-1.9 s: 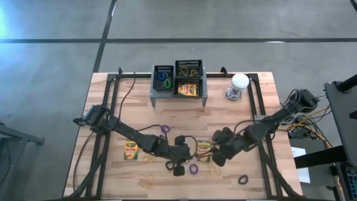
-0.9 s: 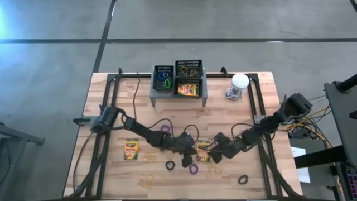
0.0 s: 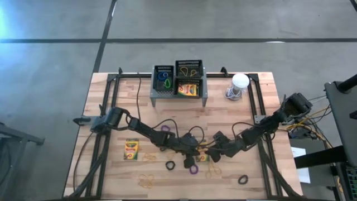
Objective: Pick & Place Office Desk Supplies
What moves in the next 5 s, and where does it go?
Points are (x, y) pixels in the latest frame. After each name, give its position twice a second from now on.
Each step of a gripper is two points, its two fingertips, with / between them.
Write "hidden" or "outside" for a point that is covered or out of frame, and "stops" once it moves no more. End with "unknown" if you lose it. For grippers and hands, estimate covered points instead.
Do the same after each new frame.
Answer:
robot's left gripper: (199, 153)/(199, 153) (202, 151)/(202, 151) (189, 154)/(189, 154) (193, 151)/(193, 151) (194, 150)/(194, 150) (194, 150)/(194, 150) (196, 149)/(196, 149) (197, 148)/(197, 148) (197, 157)/(197, 157) (194, 159)/(194, 159) (195, 155)/(195, 155)
robot's right gripper: (204, 152)/(207, 150) (204, 152)/(207, 149) (205, 152)/(208, 149) (204, 153)/(207, 150) (203, 153)/(206, 150) (201, 151)/(204, 149) (199, 151)/(202, 149) (200, 150)/(202, 147) (212, 151)/(215, 147) (210, 153)/(213, 149) (211, 151)/(211, 150)

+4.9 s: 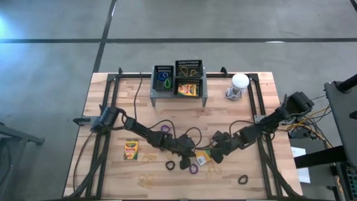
yellow crayon box: (204, 155) (202, 148) (200, 142) (198, 138) (195, 138) (192, 139) (190, 140) (188, 136) stops
robot's left gripper: (195, 155)/(195, 155) (194, 150)/(194, 150) (186, 141)/(186, 142) (189, 135)/(189, 145) (190, 135)/(191, 143) (190, 140)/(190, 141) (184, 136)/(184, 138) (181, 130)/(181, 131) stops
robot's right gripper: (210, 151)/(211, 150) (207, 148)/(207, 148) (205, 139)/(205, 139) (203, 136)/(203, 136) (200, 138)/(200, 138) (200, 142)/(201, 141) (205, 155)/(207, 150) (195, 150)/(194, 147) (190, 142)/(189, 140) (190, 135)/(189, 135) (188, 134)/(188, 134)

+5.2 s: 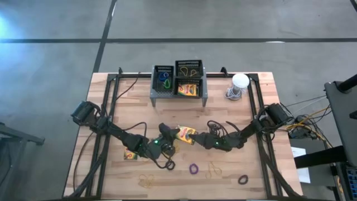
yellow crayon box: (186, 135) (190, 122) (195, 110) (199, 97) (193, 93) (187, 88) stops
robot's left gripper: (180, 130)/(180, 132) (182, 135)/(182, 142) (178, 140)/(179, 150) (178, 143)/(179, 152) stops
robot's right gripper: (188, 134)/(188, 134) (191, 134)/(191, 134) (197, 132)/(197, 132) (202, 99)/(203, 99) (190, 86)/(191, 85) (187, 85)/(188, 84) (184, 87)/(184, 87) (186, 87)/(189, 86) (199, 77)/(203, 75) (206, 123)/(207, 119) (206, 166)/(206, 162)

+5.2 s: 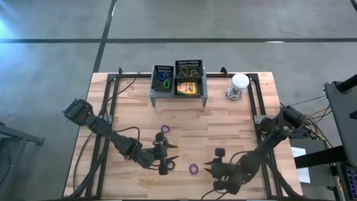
robot's left gripper: (178, 147)/(179, 156) (161, 150)/(164, 157) (161, 147)/(165, 153) (164, 146)/(167, 152) (166, 151)/(167, 151) (183, 122)/(183, 122) (185, 71)/(185, 71) (183, 68)/(184, 69) (181, 66)/(183, 69) (180, 65)/(183, 69) (184, 90)/(186, 94)
robot's right gripper: (204, 168)/(204, 164) (202, 166)/(202, 163) (201, 164)/(201, 162) (200, 163)/(200, 161) (200, 163)/(200, 160) (199, 163)/(200, 160) (197, 160)/(198, 158) (193, 160)/(193, 158) stops

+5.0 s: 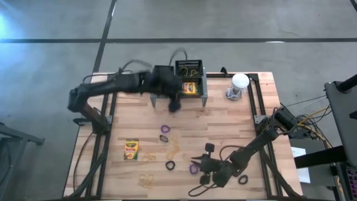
black hair tie: (243, 180) hidden hidden hidden hidden hidden (223, 171) (209, 145) (204, 140) (204, 140) hidden
robot's left gripper: (184, 90)/(186, 94) (177, 141)/(178, 147) (171, 150)/(172, 155) (171, 148)/(172, 153) (172, 145)/(173, 149) (172, 145)/(173, 149) (172, 145)/(173, 149) (185, 147)/(186, 152) (197, 138)/(197, 147) (204, 139)/(205, 147) (199, 145)/(199, 146)
robot's right gripper: (191, 160)/(191, 159) (202, 183)/(201, 181) (229, 184)/(229, 181) (245, 186)/(244, 180) (244, 180)/(243, 177) (241, 176)/(240, 175) (220, 169)/(220, 168) (209, 140)/(209, 140) (206, 138)/(206, 138) (206, 138)/(206, 138) (201, 149)/(203, 145)

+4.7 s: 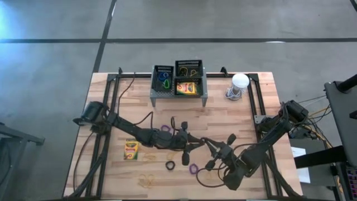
black hair tie: (204, 140) hidden hidden hidden hidden hidden hidden (161, 85) stops
robot's left gripper: (204, 142)/(204, 144) (185, 145)/(186, 146) (163, 115)/(163, 117) (161, 77)/(162, 78) (161, 81)/(162, 82) (158, 82)/(161, 84) (156, 79)/(160, 82) (168, 125)/(169, 130) (159, 155)/(161, 160) (158, 136)/(160, 140) (160, 132)/(163, 140)
robot's right gripper: (205, 139)/(206, 138) (201, 155)/(203, 149) (201, 154)/(203, 149) (201, 154)/(203, 149) (201, 154)/(203, 149) (201, 154)/(203, 149) (201, 153)/(203, 149) (199, 154)/(201, 149) (195, 154)/(197, 150) stops

